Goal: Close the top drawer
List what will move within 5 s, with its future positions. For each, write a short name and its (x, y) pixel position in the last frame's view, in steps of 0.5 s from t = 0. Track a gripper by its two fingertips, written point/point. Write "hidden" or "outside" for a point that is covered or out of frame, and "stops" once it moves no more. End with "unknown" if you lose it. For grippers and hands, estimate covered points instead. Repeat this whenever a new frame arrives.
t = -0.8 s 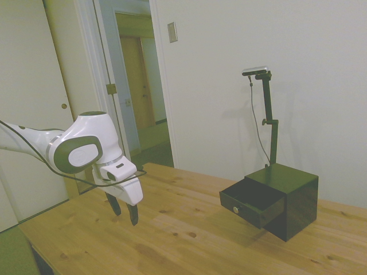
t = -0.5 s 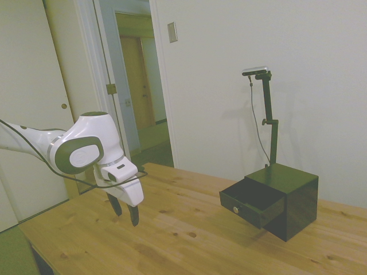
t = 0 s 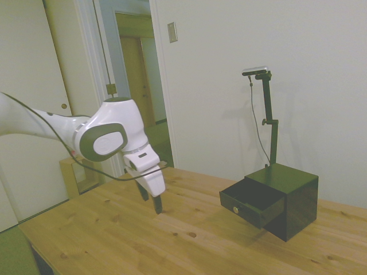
black top drawer with metal knob: (255, 201) (255, 201) (255, 201) (255, 201) (255, 201) (255, 201) (255, 199) (260, 196) (269, 191) (279, 187) (280, 186)
gripper: (158, 211)/(146, 199) (192, 212)/(181, 198) (217, 218)/(205, 202) (222, 217)/(209, 202) (222, 213)/(216, 206) (224, 213)/(222, 211) (227, 204)/(227, 204) (235, 200)/(235, 200) (244, 194)/(244, 194) (254, 193)/(254, 193) (255, 192)/(255, 192)

